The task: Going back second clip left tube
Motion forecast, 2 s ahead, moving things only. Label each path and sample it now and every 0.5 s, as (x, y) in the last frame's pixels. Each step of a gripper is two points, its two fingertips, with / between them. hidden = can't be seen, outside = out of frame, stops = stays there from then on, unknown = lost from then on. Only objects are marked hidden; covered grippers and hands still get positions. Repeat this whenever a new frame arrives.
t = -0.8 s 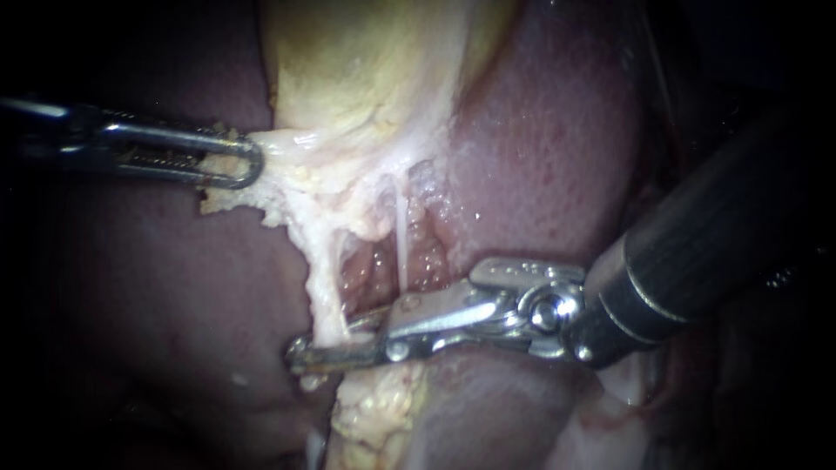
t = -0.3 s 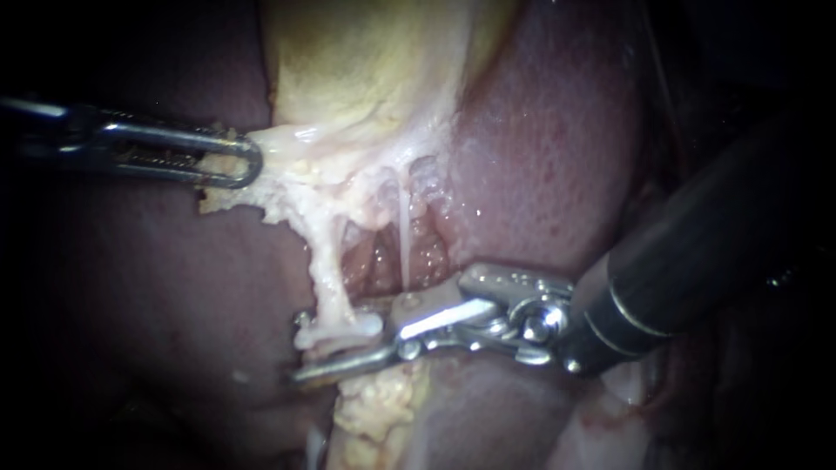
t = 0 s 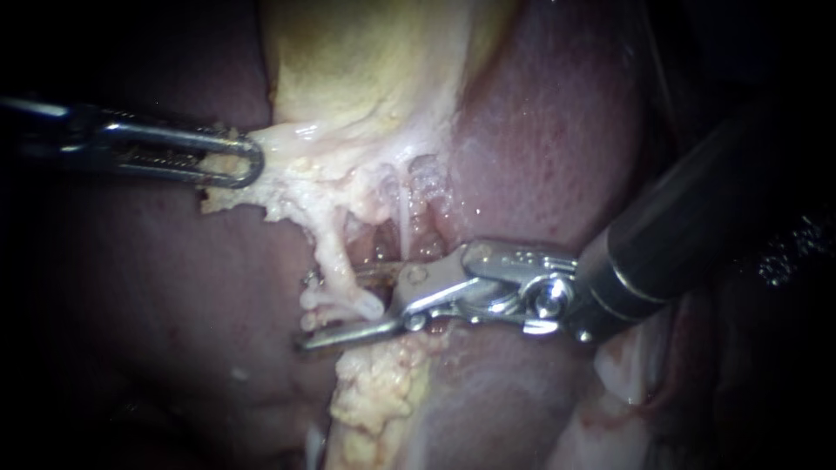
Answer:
yellow-green gallbladder with pale tissue: (368, 90) (368, 91) (368, 91) (381, 93) (393, 95)
white surgical clip: (342, 304) (345, 305) (345, 305) (358, 307) (370, 309)
left gripper: (263, 159)/(257, 168) (260, 163)/(255, 172) (259, 163)/(253, 172) (282, 171)/(277, 180) (337, 191)/(332, 200)
right gripper: (307, 279)/(297, 345) (357, 258)/(361, 336) (472, 236)/(477, 324) (508, 219)/(513, 309) (507, 219)/(512, 308)

